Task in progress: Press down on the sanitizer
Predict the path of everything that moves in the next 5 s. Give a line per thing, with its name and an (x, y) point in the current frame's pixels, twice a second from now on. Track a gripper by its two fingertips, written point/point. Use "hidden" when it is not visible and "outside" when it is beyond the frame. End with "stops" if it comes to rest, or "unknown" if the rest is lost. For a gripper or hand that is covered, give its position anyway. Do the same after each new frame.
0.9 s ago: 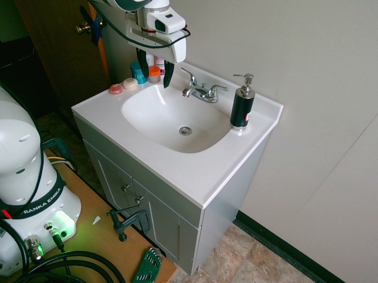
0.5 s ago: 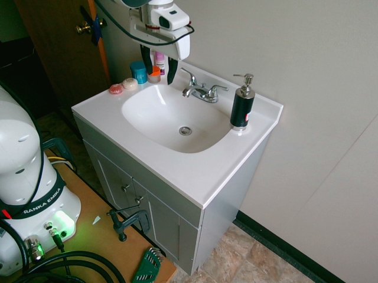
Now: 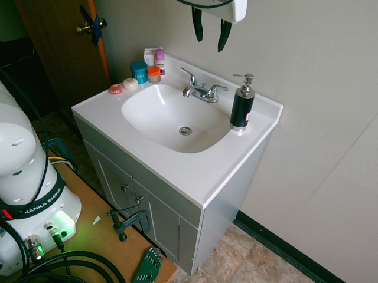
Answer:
gripper: (220, 50)/(202, 40) (242, 56)/(226, 46) (248, 63)/(240, 58) (248, 69)/(247, 68) (252, 73)/(252, 73) (254, 72)/(254, 72) (250, 73)/(250, 73) (250, 77)/(250, 77) (248, 69)/(248, 69) (207, 51)/(206, 51) (199, 69)/(193, 66)

